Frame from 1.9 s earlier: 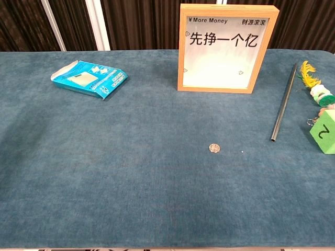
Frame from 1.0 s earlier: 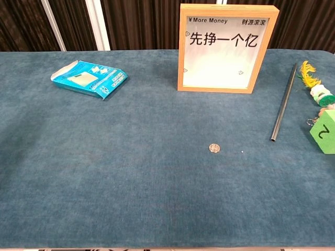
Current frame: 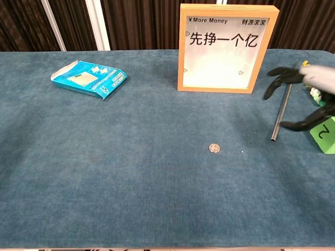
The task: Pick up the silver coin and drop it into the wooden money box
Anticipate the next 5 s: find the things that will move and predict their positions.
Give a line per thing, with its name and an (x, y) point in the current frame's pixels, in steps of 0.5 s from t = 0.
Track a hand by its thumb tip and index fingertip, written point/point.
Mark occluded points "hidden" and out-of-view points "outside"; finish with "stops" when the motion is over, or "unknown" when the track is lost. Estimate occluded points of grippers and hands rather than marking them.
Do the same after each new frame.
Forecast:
silver coin: (215, 148) (215, 148) (215, 148) (215, 148) (215, 148) (215, 148) (215, 149) (217, 147) (215, 138) (242, 83) hidden
silver and black robot hand: (281, 124)/(265, 98) (251, 147)/(237, 123) (234, 155)/(222, 134) (224, 161)/(213, 141) (223, 162)/(212, 144) (223, 163)/(213, 145) (221, 158)/(214, 147) (216, 149)/(216, 145) (214, 140)/(215, 137) (241, 85)/(242, 82) outside

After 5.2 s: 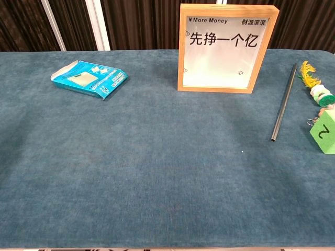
silver coin: hidden hidden hidden hidden hidden hidden (237, 1) (237, 2) (234, 18) (217, 79) (214, 83)

